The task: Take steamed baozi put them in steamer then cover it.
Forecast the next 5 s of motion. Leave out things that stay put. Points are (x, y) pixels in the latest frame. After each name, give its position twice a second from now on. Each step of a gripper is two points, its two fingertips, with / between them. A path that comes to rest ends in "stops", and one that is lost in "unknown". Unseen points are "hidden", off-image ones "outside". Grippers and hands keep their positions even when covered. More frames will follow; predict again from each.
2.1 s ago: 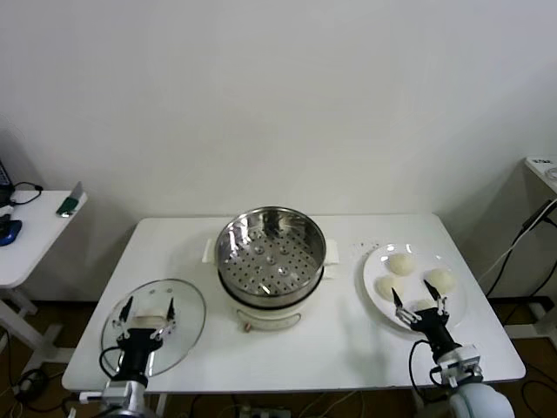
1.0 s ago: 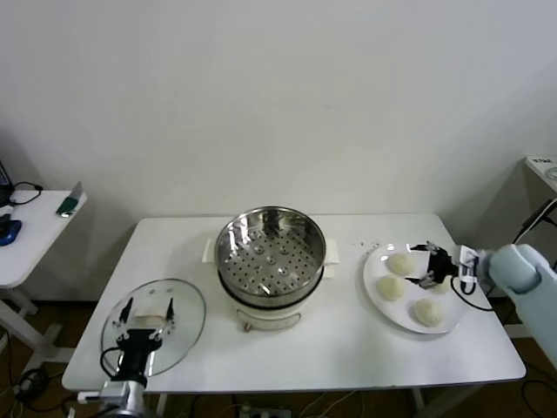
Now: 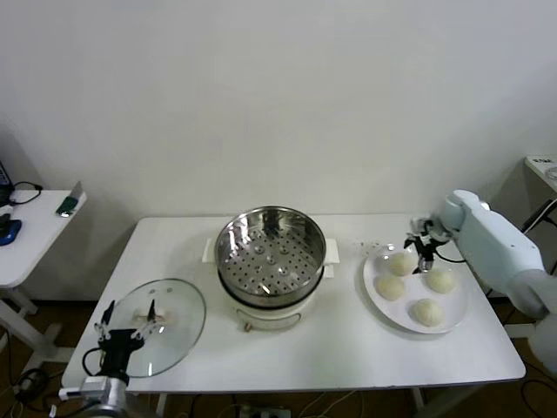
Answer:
white baozi: (400, 264) (399, 264) (398, 262) (375, 229) (352, 197) (295, 206) (274, 227) (272, 238) stops
robot's left gripper: (112, 300)/(151, 299) (110, 302)/(149, 301) (107, 304)/(146, 302) (102, 307)/(142, 305) (104, 310)/(144, 308) (97, 314)/(138, 311) (91, 318)/(133, 315) (88, 322)/(130, 317) (86, 322)/(128, 317) (91, 318)/(133, 313) (100, 313)/(141, 309)
robot's right gripper: (405, 250)/(413, 276) (402, 253)/(410, 277) (400, 252)/(407, 273) (389, 223)/(400, 244) (328, 187)/(349, 204) (271, 205)/(298, 210) (260, 233)/(286, 233) (260, 238)/(289, 236) (265, 226)/(296, 226) (306, 199)/(335, 216) (377, 226)/(391, 255)

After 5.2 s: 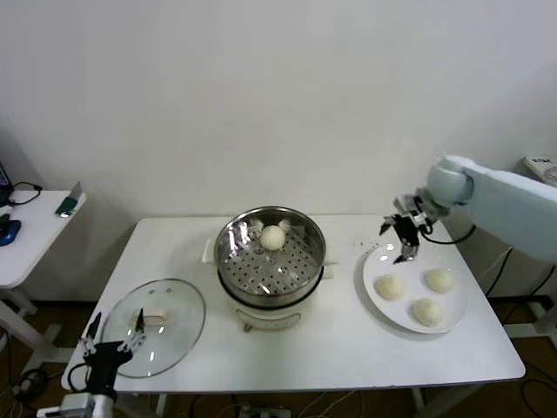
white baozi: (390, 287) (390, 287) (390, 287) (389, 281) (383, 261) (346, 214) (287, 210) (249, 239) (246, 259) stops
robot's left gripper: (98, 313)/(139, 309) (97, 319)/(138, 314) (97, 321)/(139, 316) (98, 321)/(139, 316) (100, 322)/(142, 317) (115, 319)/(155, 316) (118, 321)/(159, 319) (119, 322)/(160, 319) (113, 323)/(154, 320) (115, 321)/(155, 319) (118, 320)/(158, 319)
robot's right gripper: (388, 245)/(400, 273) (396, 271)/(404, 299) (389, 274)/(397, 301) (388, 276)/(395, 299) (385, 247)/(391, 269) (340, 193)/(344, 216) (277, 206)/(281, 229) (249, 233)/(253, 256) (248, 248)/(254, 273) (256, 242)/(263, 270) (313, 219)/(321, 247)

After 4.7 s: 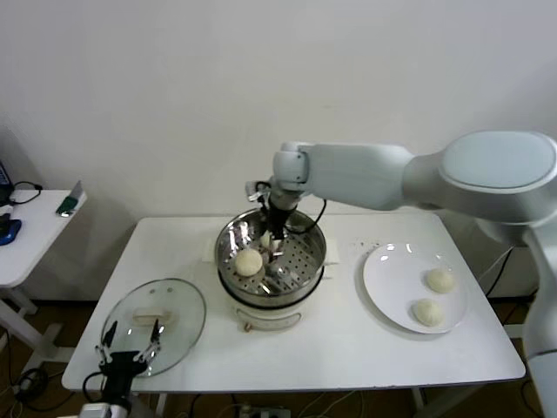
white baozi: (427, 312) (427, 312) (427, 312) (427, 312) (427, 312) (426, 312) (411, 276) (356, 217) (298, 242) (277, 269) (272, 280)
robot's left gripper: (115, 321)/(155, 319) (118, 321)/(159, 319) (121, 326)/(161, 325) (121, 333)/(162, 332) (119, 335)/(159, 334) (119, 334)/(160, 333) (120, 331)/(161, 331) (119, 330)/(160, 330) (118, 333)/(159, 333) (117, 339)/(158, 338) (116, 342)/(157, 341)
robot's right gripper: (272, 230)/(279, 258) (345, 225)/(354, 253) (407, 270)/(418, 300) (427, 294)/(439, 325) (426, 298)/(437, 326) (425, 300)/(436, 324) (402, 261)/(418, 282) (338, 212)/(364, 223) (278, 241)/(307, 242) (262, 278)/(291, 274) (262, 279)/(296, 274)

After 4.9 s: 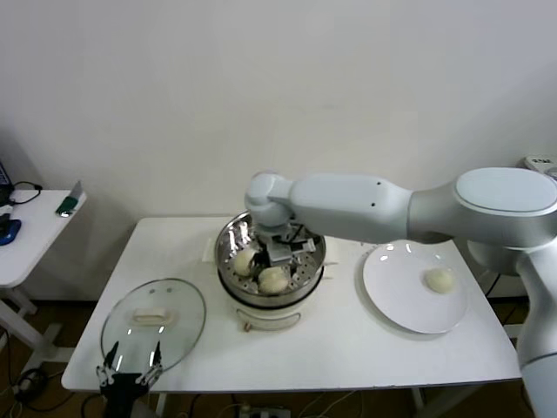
white baozi: (440, 280) (440, 280) (440, 280) (440, 280) (440, 280) (440, 280) (437, 274) (421, 251) (363, 206) (307, 209) (289, 235)
robot's left gripper: (116, 341)/(157, 340) (118, 340)/(159, 339) (123, 339)/(164, 339) (121, 338)/(162, 338) (120, 342)/(162, 342) (120, 344)/(161, 344) (119, 343)/(160, 343) (124, 343)/(165, 343) (134, 341)/(175, 343) (145, 335)/(185, 339) (148, 332)/(188, 335)
robot's right gripper: (261, 282)/(295, 276) (270, 248)/(304, 250) (347, 214)/(372, 236) (417, 242)/(435, 269) (439, 263)/(454, 290) (437, 268)/(450, 295) (439, 270)/(449, 292) (419, 240)/(425, 261) (360, 192)/(364, 214) (304, 201)/(308, 223) (292, 230)/(298, 253)

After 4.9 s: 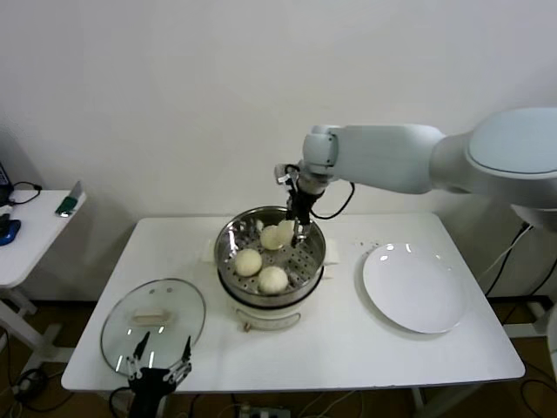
white baozi: (287, 232) (294, 251) (298, 256) stops
robot's left gripper: (148, 331)/(188, 335) (148, 331)/(187, 334) (146, 331)/(186, 334) (143, 330)/(183, 333) (128, 328)/(170, 329) (119, 321)/(163, 323) (115, 308)/(153, 321) (133, 303)/(146, 326) (150, 299)/(154, 321) (151, 291)/(153, 312) (152, 284)/(155, 301)
robot's right gripper: (291, 225)/(296, 247) (297, 241)/(303, 264) (299, 238)/(306, 265) (303, 212)/(309, 240) (318, 187)/(317, 218) (338, 188)/(323, 215) (367, 205)/(343, 226) (401, 235)/(373, 247) (417, 252)/(387, 261) (422, 258)/(392, 266) (419, 260)/(389, 268)

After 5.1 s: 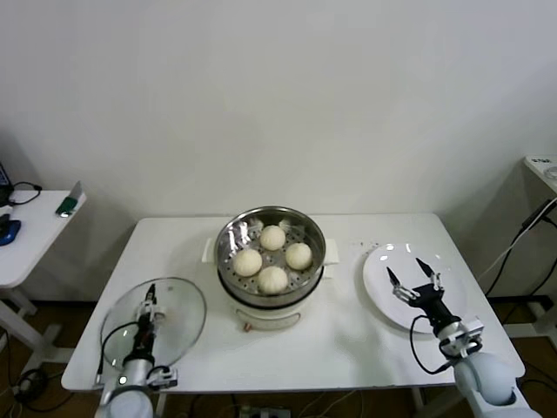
glass lid with white handle: (154, 326) (142, 319) (118, 310) (106, 284) (141, 263) (199, 254) (249, 246) (271, 249) stops
robot's left gripper: (153, 284)/(155, 299) (151, 287)/(152, 290) (124, 280)/(125, 282) (99, 249)/(100, 251) (133, 219)/(134, 222) (198, 218)/(199, 220) (245, 210)/(246, 213) (269, 213)/(270, 215) (273, 215)/(273, 218) stops
robot's right gripper: (417, 260)/(387, 269) (413, 260)/(384, 268) (413, 257)/(384, 266) (411, 255)/(383, 264) (409, 251)/(381, 259) (410, 251)/(382, 259) (416, 252)/(388, 260) stops

